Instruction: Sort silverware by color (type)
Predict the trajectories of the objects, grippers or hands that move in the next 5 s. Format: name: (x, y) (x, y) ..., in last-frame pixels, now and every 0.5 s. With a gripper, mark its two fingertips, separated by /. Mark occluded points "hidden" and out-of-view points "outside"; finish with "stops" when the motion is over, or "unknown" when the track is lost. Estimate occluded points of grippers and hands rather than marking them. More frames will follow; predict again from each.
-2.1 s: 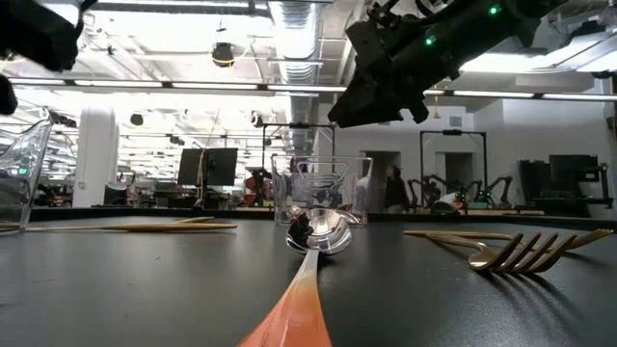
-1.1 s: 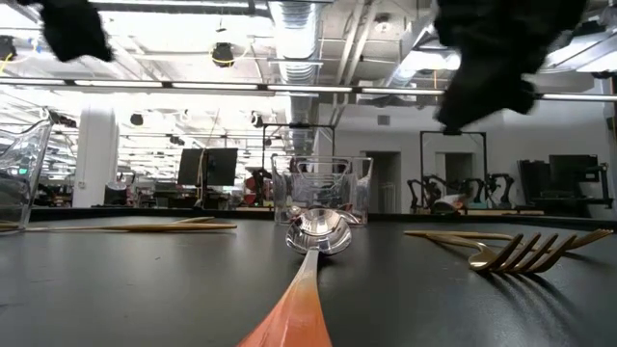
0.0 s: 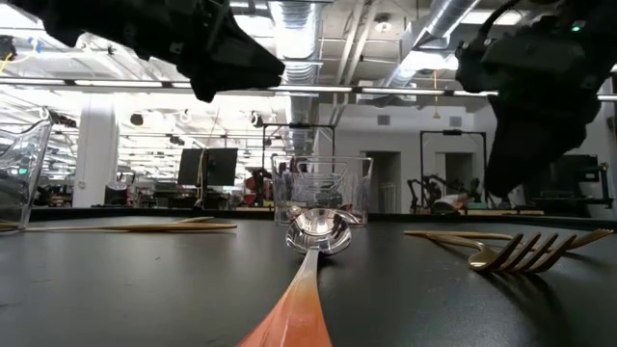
gold fork: (516, 237) (516, 237) (516, 237) (516, 237) (516, 237) (516, 237) (477, 214) (426, 184) (350, 141) (288, 106) (287, 105)
left gripper: (284, 66)/(281, 82) (274, 86)/(267, 101) (262, 111)/(254, 124) (256, 120)/(247, 132) (235, 135)/(227, 144) (219, 151)/(212, 159) (219, 152)/(212, 160) (225, 146)/(217, 154) (249, 112)/(240, 125) (272, 78)/(263, 94) (280, 57)/(276, 68)
right gripper: (486, 187)/(501, 197) (465, 203)/(479, 210) (458, 214)/(471, 222) (452, 180)/(465, 187) (454, 168)/(469, 175) (463, 221)/(478, 224) (443, 209)/(454, 212) (409, 179)/(416, 183) (338, 136)/(344, 141) (280, 102)/(285, 107) (278, 100)/(283, 106)

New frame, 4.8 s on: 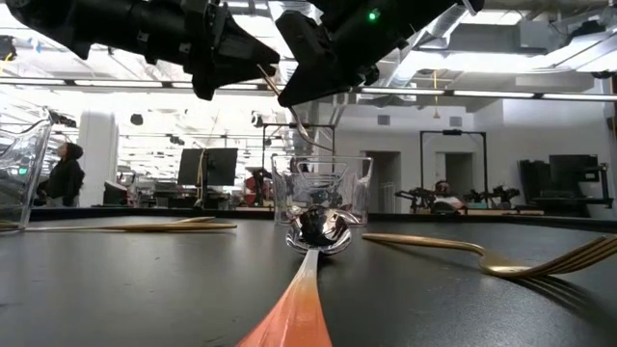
gold fork: (287, 105) (285, 107) (256, 129) (164, 118) (62, 79) hidden hidden hidden hidden hidden hidden
left gripper: (280, 58)/(275, 72) (278, 59)/(276, 64) (261, 84)/(258, 89) (193, 69)/(188, 75) (100, 48)/(94, 54) outside outside outside (35, 62)/(25, 64) (105, 66)/(99, 70) (114, 74)/(109, 78)
right gripper: (279, 100)/(283, 106) (277, 100)/(283, 106) (280, 102)/(287, 109) (288, 118)/(299, 124) (298, 134)/(309, 138) (315, 156)/(326, 161) (251, 118)/(258, 126) (211, 122)/(220, 131) (171, 175)/(183, 185) (172, 210)/(184, 218) (194, 226)/(200, 230)

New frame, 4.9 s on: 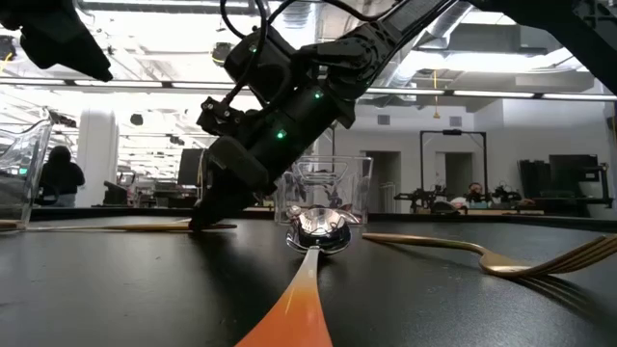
gold knife: (133, 227) (159, 227) (272, 228) (272, 228) (272, 228) (272, 228) (272, 228) (272, 227) (318, 126) (313, 95) (325, 93)
left gripper: (112, 76)/(106, 80) (124, 67)/(119, 72) (130, 62)/(124, 67) (152, 92)/(146, 98) (207, 146)/(202, 154) (261, 202)/(253, 210) (270, 227)/(264, 231) (271, 224)/(267, 227) (326, 119)/(323, 126) (337, 74)/(335, 80) (337, 76)/(334, 83)
right gripper: (190, 226)/(196, 230) (211, 226)/(217, 230) (297, 164)/(303, 169) (333, 154)/(339, 160) (363, 151)/(369, 156) (386, 161)/(391, 166) (389, 172)/(397, 177) (403, 135)/(411, 142) (408, 109)/(413, 121) (354, 56)/(361, 72) (344, 51)/(348, 61)

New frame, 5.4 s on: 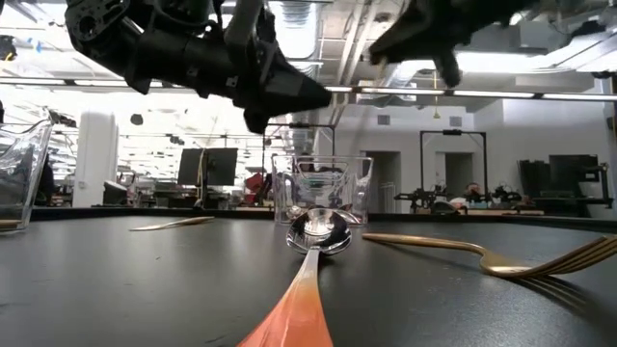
gold fork: (497, 256) (497, 256) (497, 256) (497, 256) (497, 256) (497, 256) (491, 251) (485, 243) (472, 155) (418, 86) (388, 62)
left gripper: (332, 94)/(328, 104) (324, 120)/(318, 133) (318, 135)/(311, 147) (318, 138)/(311, 149) (315, 143)/(309, 154) (310, 152)/(303, 162) (306, 160)/(299, 169) (306, 159)/(299, 169) (314, 140)/(308, 152) (334, 64)/(331, 82) (339, 14)/(338, 42)
right gripper: (369, 52)/(373, 61) outside outside outside (444, 116)/(450, 136) (432, 169)/(443, 185) (432, 230)/(444, 240) (438, 244)/(449, 252) (440, 151)/(450, 157) (397, 80)/(405, 88) (368, 53)/(375, 62)

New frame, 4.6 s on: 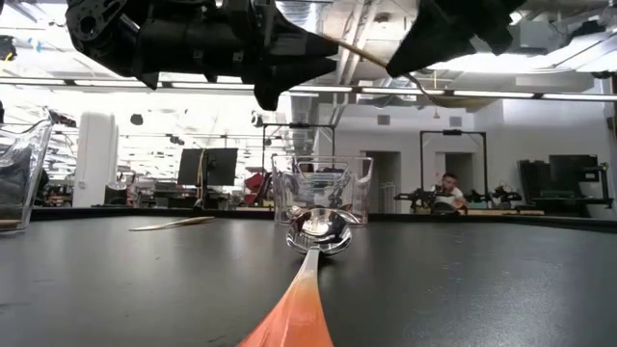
gold fork: (405, 74) (384, 59) (380, 55) (335, 164) (173, 87) hidden hidden hidden hidden hidden hidden
left gripper: (338, 46)/(336, 66) (339, 6)/(338, 37) (344, 10)/(342, 20) (330, 95)/(326, 103) (185, 33)/(177, 39) outside outside outside outside (201, 156)/(184, 159) (204, 183)/(192, 185)
right gripper: (387, 68)/(393, 77) (363, 49)/(370, 58) (362, 46)/(369, 56) (356, 64)/(370, 74) (344, 93)/(363, 100) (304, 116)/(325, 124) (275, 133)/(295, 140) (247, 149)/(265, 156) (270, 149)/(288, 154) (292, 148)/(311, 152) (307, 151)/(326, 154)

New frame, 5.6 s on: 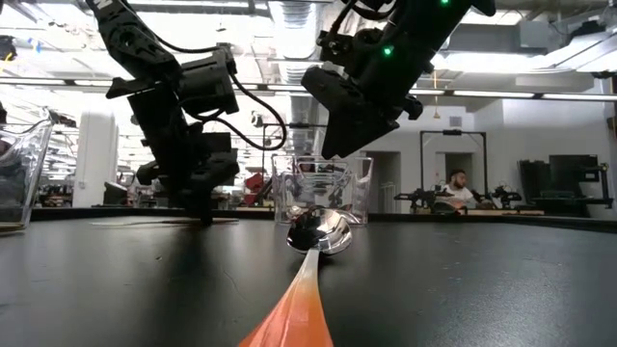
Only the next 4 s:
gold knife: (166, 222) (174, 190) (196, 134) (216, 117) (235, 105) (255, 93) (285, 103) (411, 70) (482, 8)
left gripper: (209, 223)/(204, 224) (216, 186)/(211, 188) (235, 118)/(230, 123) (255, 90)/(250, 96) (278, 68)/(274, 73) (301, 45)/(298, 51) (301, 40)/(295, 52) (288, 51)/(280, 63) (287, 57)/(279, 68)
right gripper: (322, 156)/(341, 157) (312, 154)/(332, 156) (286, 141)/(301, 149) (270, 118)/(279, 134) (267, 97)/(274, 110) (263, 75)/(268, 86) (279, 81)/(283, 90) (404, 50)/(409, 59) (511, 6)/(517, 13)

